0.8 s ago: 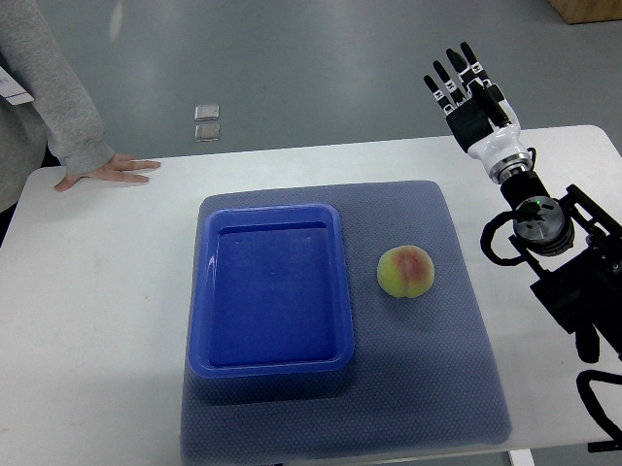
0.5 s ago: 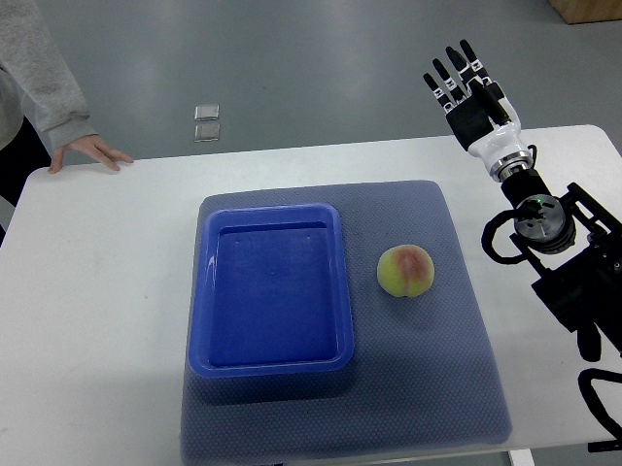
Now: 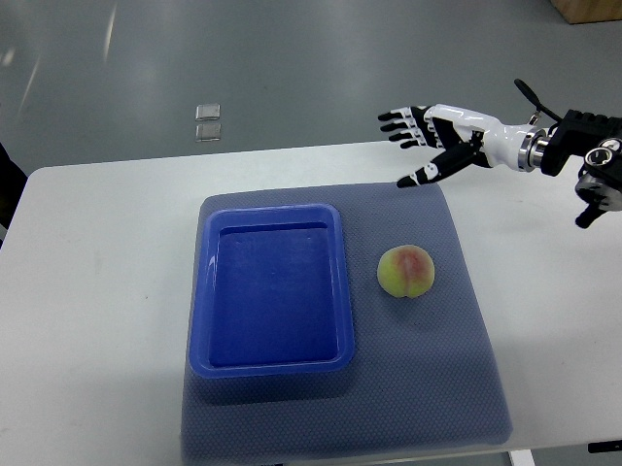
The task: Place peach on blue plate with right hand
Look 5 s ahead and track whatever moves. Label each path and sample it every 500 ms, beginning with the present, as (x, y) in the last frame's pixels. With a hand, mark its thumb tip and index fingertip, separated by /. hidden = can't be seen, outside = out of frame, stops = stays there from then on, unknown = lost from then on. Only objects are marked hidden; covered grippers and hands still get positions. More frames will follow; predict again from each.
yellow-red peach: (405, 271) (405, 271) (405, 271) (405, 271) (405, 275) (390, 228) (364, 146) (245, 206) (253, 255) (254, 271) (254, 273)
right black-and-white robot hand: (399, 183)/(380, 117) (412, 220)/(383, 155) (425, 256)/(386, 193) (421, 287)/(380, 226) (408, 300)/(376, 251) (389, 253)/(359, 210) (363, 173)/(328, 128) (248, 231)/(213, 192) (254, 278)/(225, 242) (262, 293)/(221, 241) (288, 139)/(276, 69)

